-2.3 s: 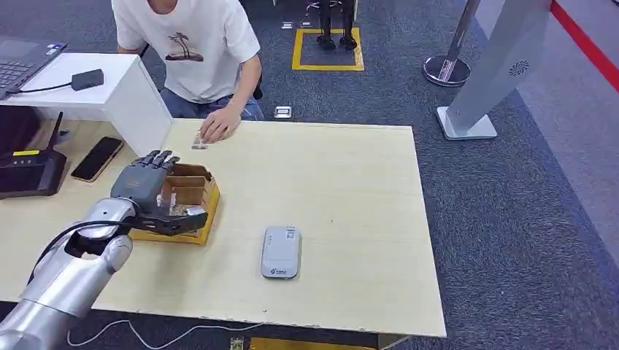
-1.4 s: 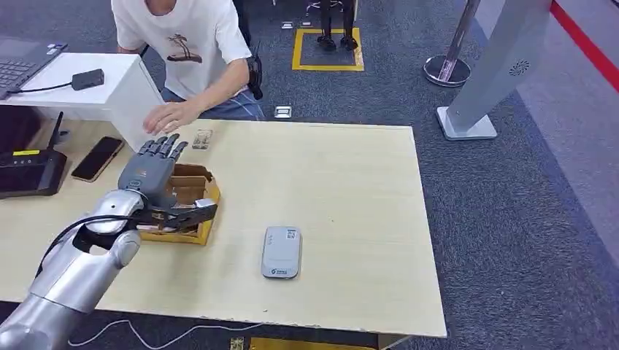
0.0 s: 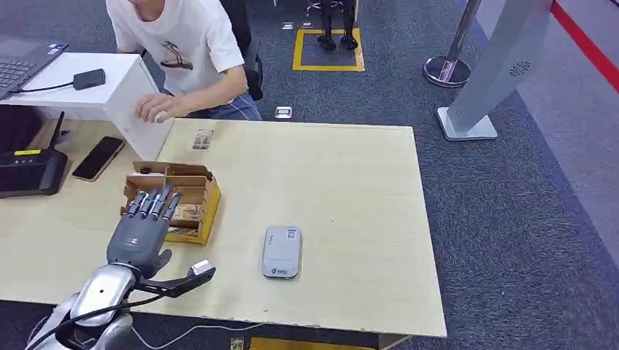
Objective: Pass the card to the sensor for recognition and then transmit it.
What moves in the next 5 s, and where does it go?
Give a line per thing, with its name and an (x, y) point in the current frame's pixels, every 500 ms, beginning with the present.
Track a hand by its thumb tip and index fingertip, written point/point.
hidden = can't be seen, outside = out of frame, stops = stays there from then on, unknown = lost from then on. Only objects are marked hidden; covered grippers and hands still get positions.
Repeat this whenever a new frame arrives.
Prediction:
left grey robot hand: (170, 251)/(180, 193) (170, 254)/(179, 196) (170, 246)/(176, 190) (171, 229)/(174, 186) (172, 225)/(175, 183) (176, 223)/(178, 179) (193, 220)/(197, 167) (170, 226)/(186, 175) (113, 220)/(144, 169) (84, 206)/(120, 158) (98, 211)/(124, 162)
human hand on the right: (143, 104)/(137, 115) (201, 121)/(205, 129) (203, 124)/(207, 132) (203, 125)/(207, 132) (204, 129)/(209, 138) (198, 160)/(216, 183) stops

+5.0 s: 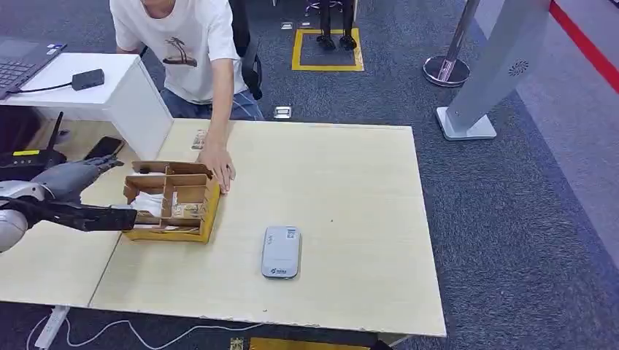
yellow cardboard box with dividers: (171, 201) (171, 201) (171, 201) (174, 208) (177, 211) (178, 211) (178, 210) (182, 202) (186, 192) (187, 185) (182, 185)
left grey robot hand: (98, 211)/(124, 162) (129, 215)/(148, 174) (141, 213)/(162, 176) (154, 211)/(165, 182) (160, 209)/(166, 183) (162, 206)/(168, 180) (164, 205)/(169, 179) (164, 203)/(170, 171) (179, 207)/(186, 162) (195, 221)/(202, 168) (203, 236)/(209, 182)
human hand on the right: (196, 163)/(217, 187) (196, 163)/(217, 187) (196, 163)/(217, 187) (196, 164)/(217, 187) (190, 156)/(200, 173) (183, 155)/(188, 166) (182, 164)/(192, 171) (187, 160)/(198, 168) (193, 153)/(204, 164) (197, 147)/(205, 162) (213, 159)/(218, 176)

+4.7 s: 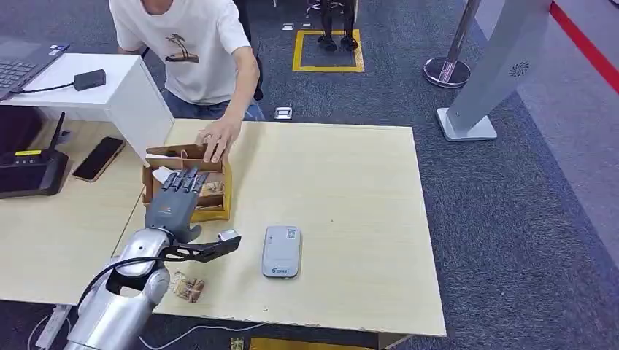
yellow cardboard box with dividers: (187, 183) (179, 186) (174, 188) (174, 188) (174, 188) (174, 188) (174, 188) (174, 189) (173, 193) stops
small tan printed card: (188, 287) (188, 293) (212, 267) (258, 206) hidden hidden hidden hidden hidden hidden hidden
left grey robot hand: (199, 227)/(206, 174) (205, 242)/(210, 187) (202, 248)/(203, 191) (190, 242)/(184, 183) (189, 242)/(183, 183) (189, 242)/(182, 183) (187, 244)/(179, 185) (182, 250)/(174, 192) (180, 253)/(176, 195) (179, 246)/(178, 189) (182, 244)/(181, 187)
human hand on the right: (198, 144)/(205, 161) (222, 169)/(226, 186) (240, 188)/(245, 205) (232, 195)/(243, 208) (166, 187)/(176, 197) (129, 188)/(138, 195) (136, 179)/(142, 189) (149, 154)/(158, 164) (166, 150)/(179, 159) (167, 146)/(183, 159) (206, 148)/(219, 161)

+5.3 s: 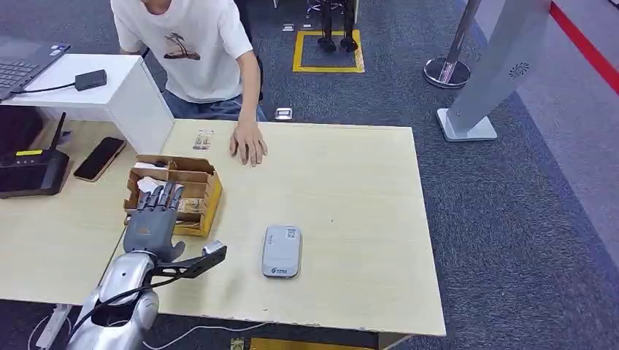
left grey robot hand: (183, 244)/(182, 187) (184, 245)/(184, 188) (184, 246)/(185, 189) (184, 246)/(185, 190) (185, 246)/(186, 192) (186, 240)/(184, 204) (185, 230)/(182, 215) (193, 226)/(183, 215) (193, 224)/(180, 213) (193, 222)/(174, 209) (193, 219)/(168, 205)
human hand on the right: (232, 155)/(244, 163) (232, 155)/(244, 163) (232, 155)/(244, 163) (232, 155)/(244, 163) (232, 155)/(244, 163) (232, 155)/(244, 163) (232, 155)/(244, 163) (225, 163)/(239, 175) (214, 176)/(231, 193) (215, 178)/(227, 194) (216, 179)/(223, 195)

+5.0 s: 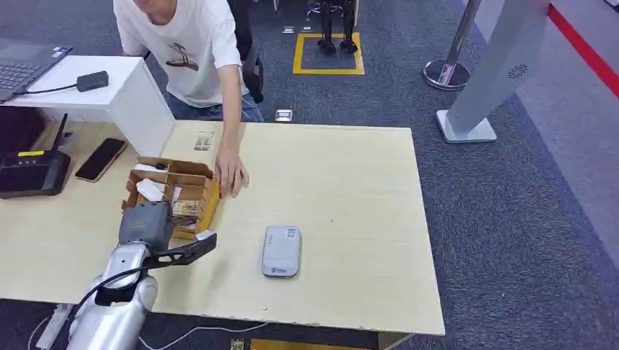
left grey robot hand: (193, 219)/(168, 205) (189, 219)/(166, 203) (185, 219)/(163, 201) (188, 221)/(162, 201) (191, 223)/(162, 201) (192, 223)/(164, 201) (188, 223)/(164, 195) (177, 225)/(163, 179) (173, 227)/(163, 174) (171, 219)/(163, 165) (166, 214)/(158, 160)

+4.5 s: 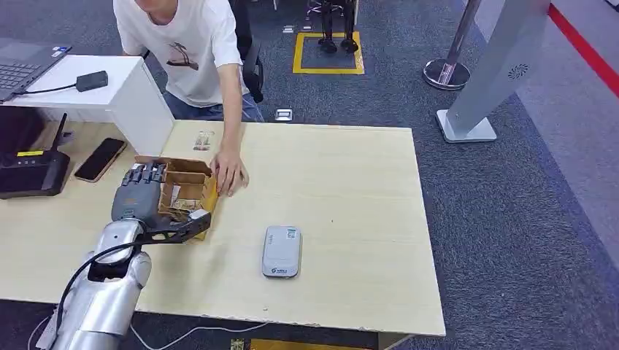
left grey robot hand: (171, 219)/(163, 165) (166, 214)/(158, 160) (170, 215)/(161, 160) (178, 217)/(163, 160) (183, 229)/(169, 173) (180, 235)/(162, 179) (179, 235)/(161, 179) (176, 232)/(158, 175) (164, 231)/(142, 175) (161, 229)/(138, 174) (162, 223)/(141, 169)
human hand on the right: (213, 174)/(219, 193) (213, 174)/(219, 193) (211, 171)/(220, 189) (205, 163)/(215, 176) stops

